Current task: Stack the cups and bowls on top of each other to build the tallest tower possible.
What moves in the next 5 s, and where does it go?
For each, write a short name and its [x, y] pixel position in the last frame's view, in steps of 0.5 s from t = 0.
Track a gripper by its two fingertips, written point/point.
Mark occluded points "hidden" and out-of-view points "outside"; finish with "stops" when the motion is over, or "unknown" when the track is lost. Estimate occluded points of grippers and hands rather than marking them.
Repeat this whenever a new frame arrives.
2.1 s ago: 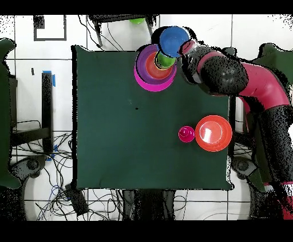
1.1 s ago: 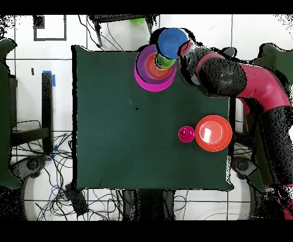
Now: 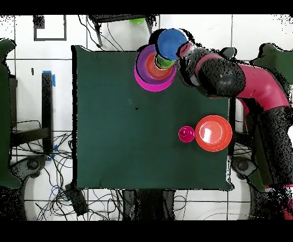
blue bowl: [172, 44] [171, 45] [169, 46] [168, 47] [168, 48] [166, 47] [164, 46] [164, 44] [167, 45] stops
gripper: [184, 48]/[184, 48] [183, 49]/[183, 49] [181, 50]/[181, 50] [180, 51]/[180, 51] [179, 51]/[179, 51] [178, 50]/[178, 50] [176, 49]/[176, 49] [176, 48]/[176, 48] [178, 48]/[178, 48] stops

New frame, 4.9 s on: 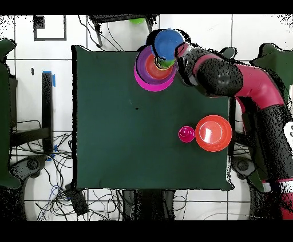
blue bowl: [169, 45] [169, 45] [169, 45] [169, 45] [169, 47] [169, 50] [173, 51] stops
gripper: [181, 48]/[181, 48] [181, 48]/[181, 48] [181, 48]/[181, 48] [181, 48]/[181, 48] [180, 51]/[180, 51] [180, 54]/[180, 54] [184, 54]/[184, 54] stops

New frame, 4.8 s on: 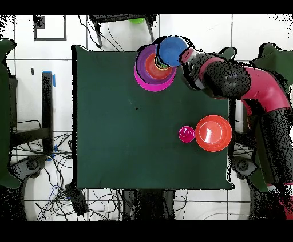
gripper: [185, 55]/[185, 55] [184, 55]/[184, 55] [183, 54]/[183, 54] [182, 54]/[182, 54] [182, 54]/[182, 54] [182, 53]/[182, 53] [181, 53]/[181, 53] [176, 50]/[184, 56] stops

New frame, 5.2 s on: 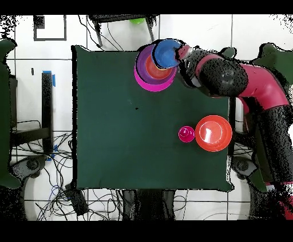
gripper: [177, 47]/[185, 53] [184, 46]/[192, 52] [194, 63]/[202, 69] [190, 85]/[197, 90] [186, 99]/[192, 104] [186, 107]/[193, 112] [188, 118]/[195, 123] [183, 125]/[190, 130] [176, 126]/[182, 131] [170, 131]/[176, 135] [171, 135]/[177, 140]

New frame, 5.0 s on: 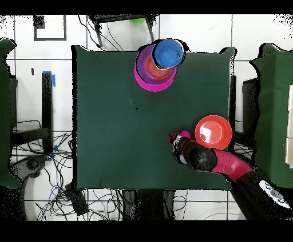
small magenta cup: [183, 138] [188, 137] [190, 134] [195, 131] [188, 136] [180, 130] [182, 114] [186, 93] [176, 66] [166, 43] [163, 30]
gripper: [172, 135]/[178, 140] [182, 138]/[182, 138] [183, 135]/[183, 135] [189, 131]/[189, 131] [185, 132]/[185, 132] [176, 123]/[176, 123] [183, 104]/[183, 104] [189, 82]/[189, 82] [172, 50]/[172, 50] [159, 27]/[159, 27] [157, 13]/[157, 13]

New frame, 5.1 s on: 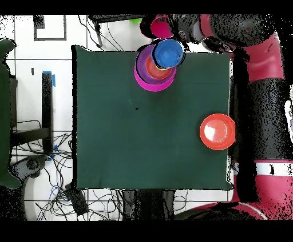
small magenta cup: [162, 27] [167, 28] [168, 45] [164, 47] [163, 41] [164, 38] [169, 40] [173, 41] [173, 42] [168, 45] [165, 47]
gripper: [158, 11]/[158, 11] [164, 11]/[164, 11] [163, 32]/[163, 32] [160, 33]/[160, 33] [159, 25]/[159, 25] [161, 22]/[161, 22] [167, 26]/[167, 26] [172, 26]/[172, 26] [171, 28]/[171, 28] [166, 33]/[166, 33] [162, 35]/[162, 35]

